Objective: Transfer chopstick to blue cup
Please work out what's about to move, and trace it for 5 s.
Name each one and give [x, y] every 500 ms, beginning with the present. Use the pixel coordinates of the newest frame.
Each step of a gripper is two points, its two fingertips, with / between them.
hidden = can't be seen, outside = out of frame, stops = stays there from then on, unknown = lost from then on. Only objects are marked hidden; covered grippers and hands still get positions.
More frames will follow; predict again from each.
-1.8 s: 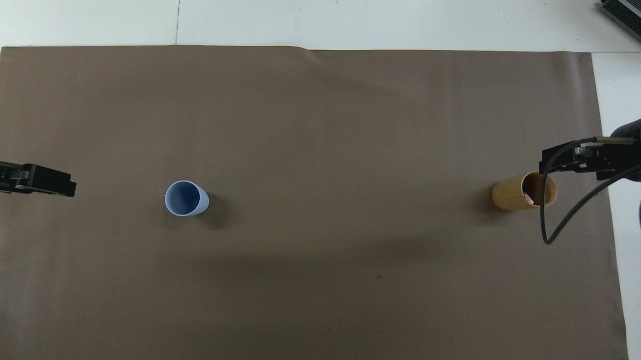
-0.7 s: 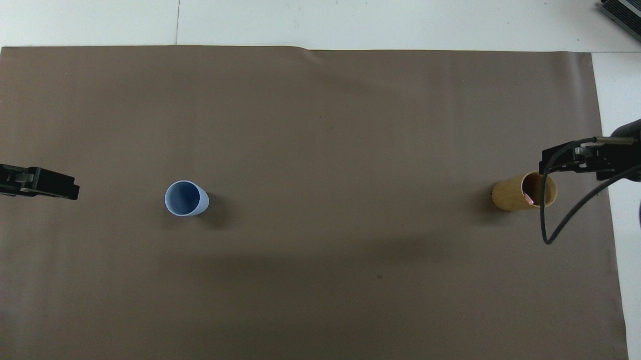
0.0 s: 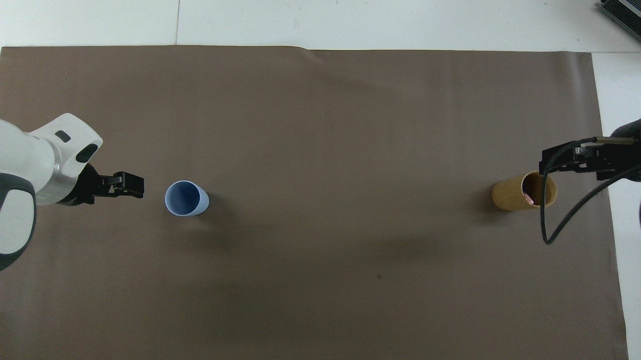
blue cup: [186, 198] [186, 198] [186, 199] [189, 192] [252, 187] [320, 194] [342, 200] stops
robot's left gripper: [154, 188]/[112, 196] [175, 189]/[136, 197] [174, 197]/[151, 202] [164, 192]/[162, 192] [237, 183]/[235, 184] [312, 202]/[310, 202] [323, 203]/[321, 203] [327, 207]/[321, 208] [315, 183]/[278, 194] [205, 161]/[158, 165] [122, 165]/[71, 161]
robot's right gripper: [598, 173]/[543, 168] [598, 173]/[543, 168] [598, 173]/[543, 168] [598, 173]/[543, 168] [598, 173]/[543, 168] [599, 173]/[545, 168] [612, 175]/[558, 167] [612, 175]/[558, 167] [611, 167]/[557, 159] [581, 175]/[533, 168] [559, 193]/[515, 190]

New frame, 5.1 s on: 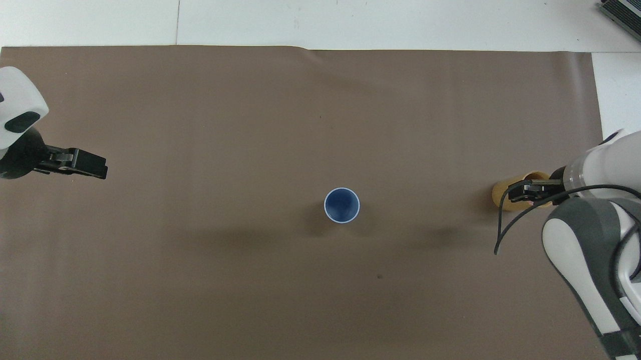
pink chopstick: hidden hidden hidden hidden [563, 195] [492, 200] [431, 206] hidden hidden hidden [350, 225]
robot's left gripper: [102, 170]/[49, 166] [80, 171]/[23, 168] [63, 173]/[4, 170] stops
robot's right gripper: [553, 198]/[514, 195] [538, 202]/[512, 203] [535, 199]/[530, 199] [566, 202]/[561, 202] [590, 205]/[584, 205] [494, 211]/[489, 210] [411, 222]/[406, 220] [357, 224]/[352, 222] [363, 226]/[359, 225] [359, 217]/[355, 216] [383, 209]/[349, 200]

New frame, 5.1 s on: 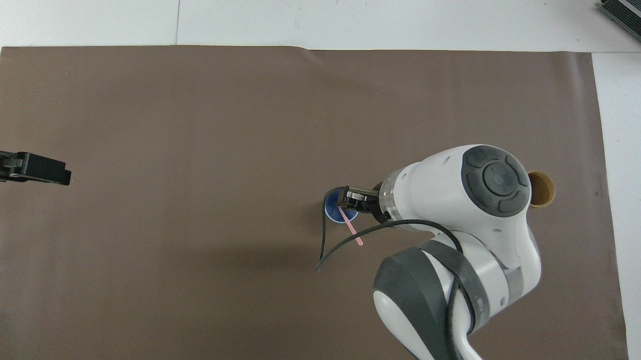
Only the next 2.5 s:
robot's right gripper: [389, 203]/[350, 192] [462, 164]/[414, 153] [550, 166]/[499, 159] [572, 169]/[520, 161] [577, 166]/[523, 157] [580, 165]/[526, 156]

